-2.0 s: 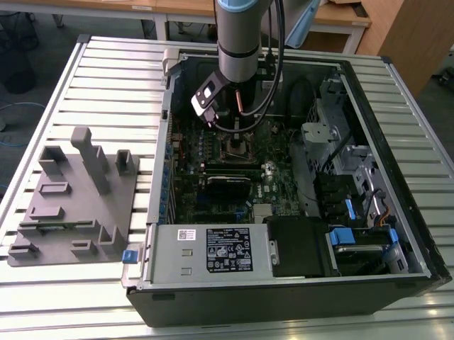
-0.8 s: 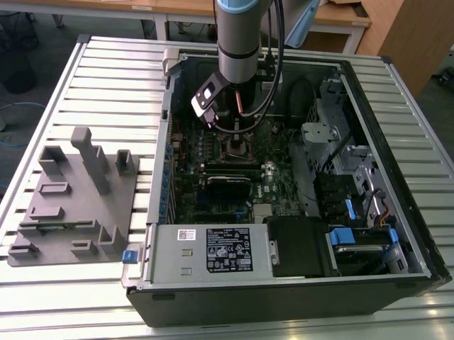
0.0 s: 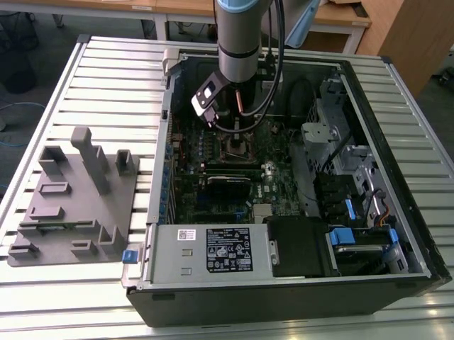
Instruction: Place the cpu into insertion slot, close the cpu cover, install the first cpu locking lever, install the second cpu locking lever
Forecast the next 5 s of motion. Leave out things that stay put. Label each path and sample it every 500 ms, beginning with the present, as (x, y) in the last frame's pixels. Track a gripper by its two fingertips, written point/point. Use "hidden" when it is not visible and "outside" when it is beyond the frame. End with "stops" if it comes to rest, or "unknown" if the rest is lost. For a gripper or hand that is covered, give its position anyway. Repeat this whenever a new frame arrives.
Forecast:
black robot gripper: (236, 149)/(236, 137) (236, 145)/(236, 133) (236, 140)/(236, 129) (236, 138)/(236, 127) stops

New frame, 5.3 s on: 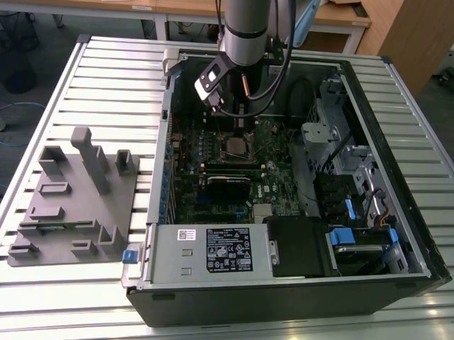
black robot gripper: (239, 137)/(239, 125) (239, 136)/(239, 125) (239, 134)/(239, 124) (239, 134)/(239, 123) (239, 133)/(239, 123) (239, 132)/(239, 121) (240, 131)/(240, 120) (240, 128)/(240, 117) stops

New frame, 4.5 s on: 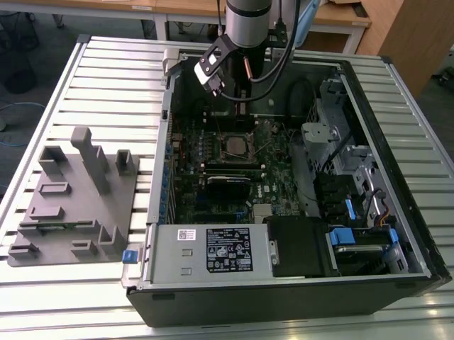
black robot gripper: (240, 125)/(240, 114) (240, 125)/(240, 114) (240, 123)/(240, 112) (241, 121)/(241, 110) (241, 119)/(241, 108) (242, 118)/(242, 106) (242, 118)/(242, 106) (244, 118)/(244, 106) (247, 118)/(247, 107) (251, 119)/(251, 107) (256, 119)/(256, 108)

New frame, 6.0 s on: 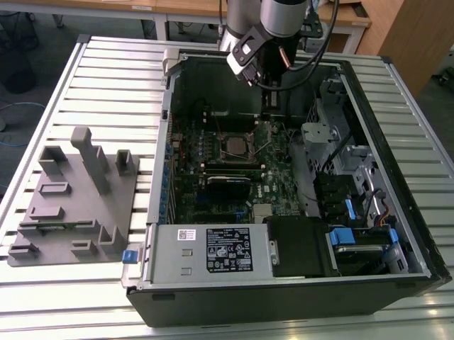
black robot gripper: (266, 120)/(265, 108) (270, 120)/(269, 109) (275, 120)/(274, 109) (279, 120)/(279, 109) (280, 121)/(279, 110) (280, 122)/(280, 111) (281, 123)/(280, 112) (281, 125)/(280, 114) (280, 128)/(279, 117) stops

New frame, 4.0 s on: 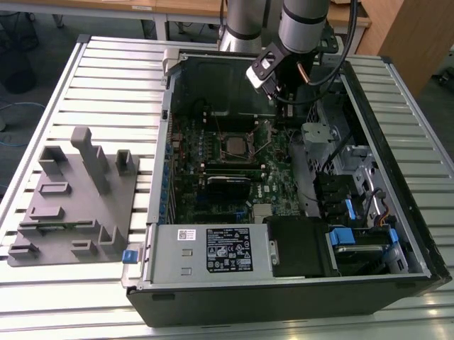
metal CPU socket cover: (260, 137) (260, 137) (260, 137) (260, 137) (260, 137) (260, 137) (260, 137) (260, 136) (260, 136) (255, 138) (250, 140)
black robot gripper: (280, 128)/(279, 117) (281, 129)/(280, 118) (281, 130)/(280, 118) (281, 130)/(280, 119) (280, 131)/(280, 119) (280, 131)/(279, 120) (278, 132)/(278, 120) (277, 132)/(276, 121) (275, 132)/(275, 121) (271, 132)/(271, 121) (267, 132)/(266, 121)

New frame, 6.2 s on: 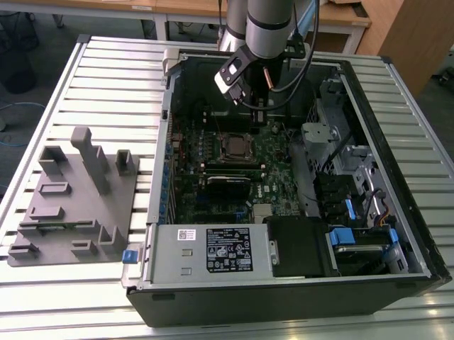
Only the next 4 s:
black robot gripper: (255, 132)/(255, 121) (254, 133)/(253, 121) (252, 133)/(252, 121) (251, 133)/(250, 122) (249, 133)/(248, 122) (244, 134)/(244, 123) (240, 135)/(240, 124) (237, 137)/(237, 126) (236, 138)/(236, 127)

